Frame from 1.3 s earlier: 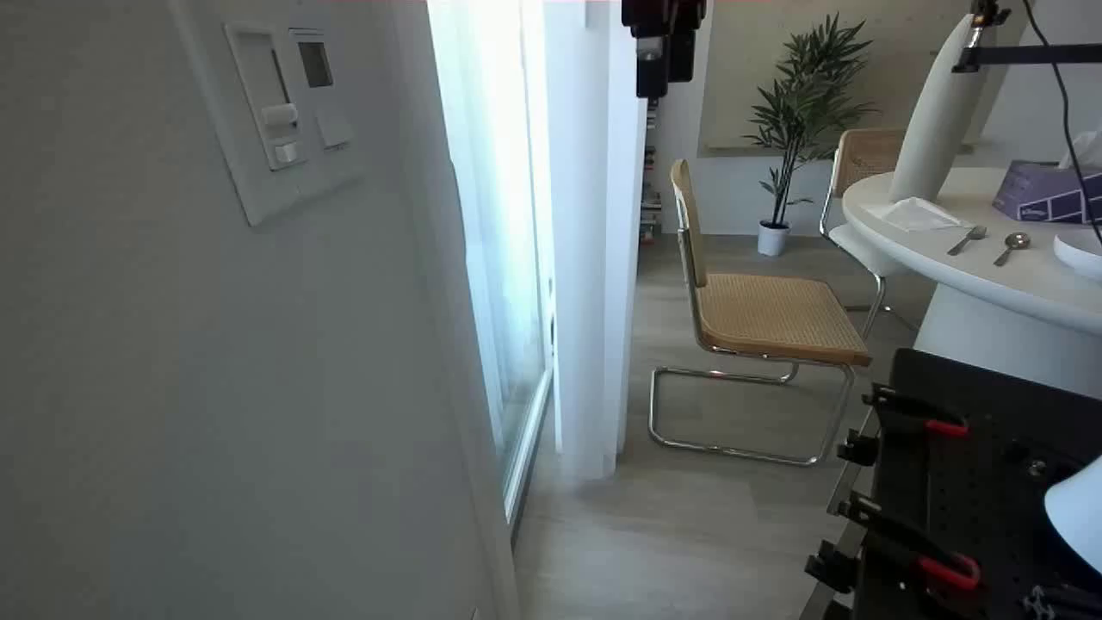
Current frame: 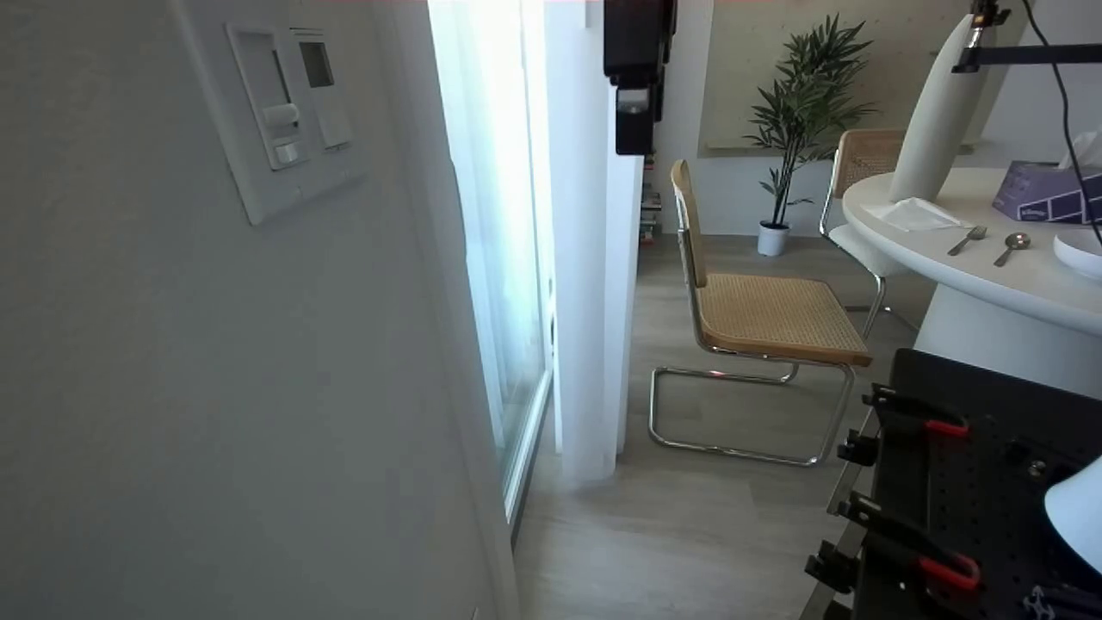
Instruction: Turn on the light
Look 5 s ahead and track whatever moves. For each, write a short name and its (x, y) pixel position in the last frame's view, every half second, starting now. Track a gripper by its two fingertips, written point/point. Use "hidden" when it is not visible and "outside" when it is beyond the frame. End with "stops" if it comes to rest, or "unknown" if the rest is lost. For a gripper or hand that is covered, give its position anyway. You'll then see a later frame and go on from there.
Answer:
black robot gripper: (632, 153)/(639, 150) (514, 171)/(529, 162) (393, 162)/(408, 153) (370, 156)/(383, 148) (381, 153)/(394, 146) (391, 148)/(405, 143) (393, 130)/(407, 126) (377, 130)/(391, 126) (356, 139)/(372, 135) (351, 156)/(368, 150) (346, 172)/(363, 165)

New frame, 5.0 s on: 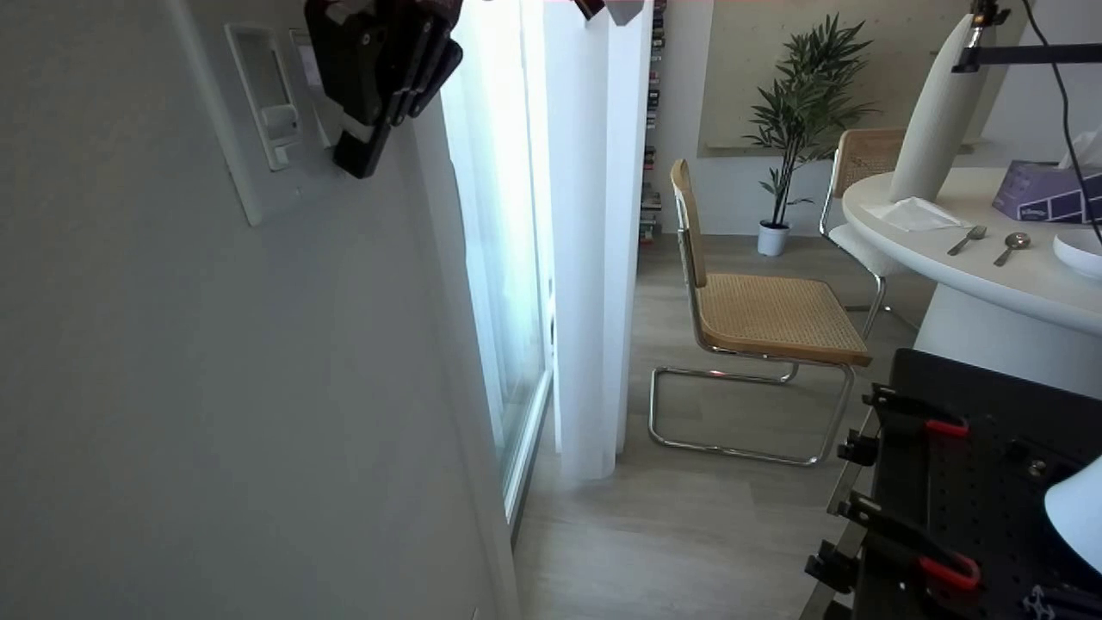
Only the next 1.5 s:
black robot gripper: (346, 172)/(363, 165) (419, 125)/(436, 118) (493, 77)/(508, 70) (561, 33)/(575, 26)

